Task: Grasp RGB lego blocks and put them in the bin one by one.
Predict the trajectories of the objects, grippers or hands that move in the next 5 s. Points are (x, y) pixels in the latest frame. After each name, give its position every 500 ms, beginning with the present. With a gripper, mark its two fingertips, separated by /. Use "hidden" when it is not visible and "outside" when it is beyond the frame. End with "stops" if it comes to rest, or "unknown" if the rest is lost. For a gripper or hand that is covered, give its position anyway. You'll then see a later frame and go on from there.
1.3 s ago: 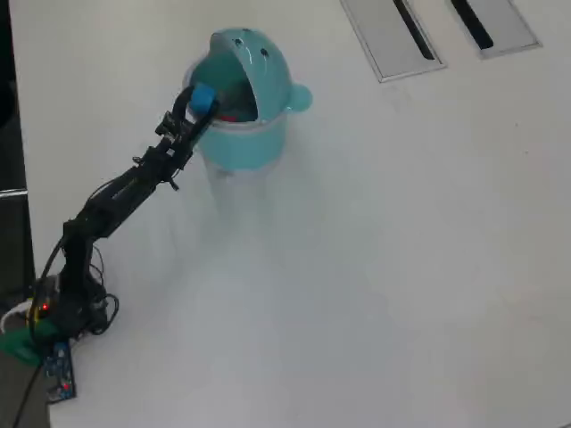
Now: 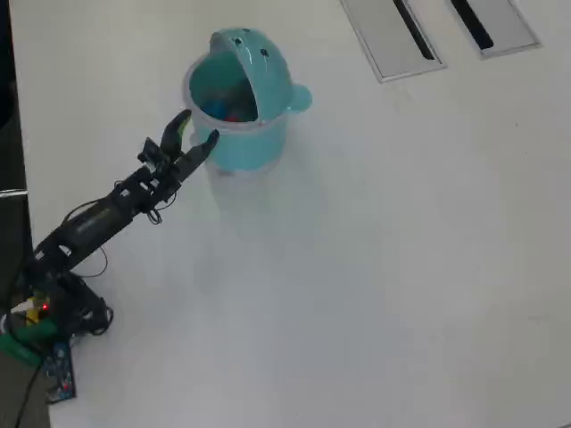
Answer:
gripper: (195, 110)/(211, 124) (194, 138)/(209, 156) (188, 164)/(203, 185) (185, 194)/(197, 215) (185, 227)/(193, 247) (181, 240)/(189, 259) (182, 245)/(190, 262) (192, 258)/(191, 275) (190, 270)/(183, 286) (186, 276)/(176, 291) (186, 277)/(176, 291)

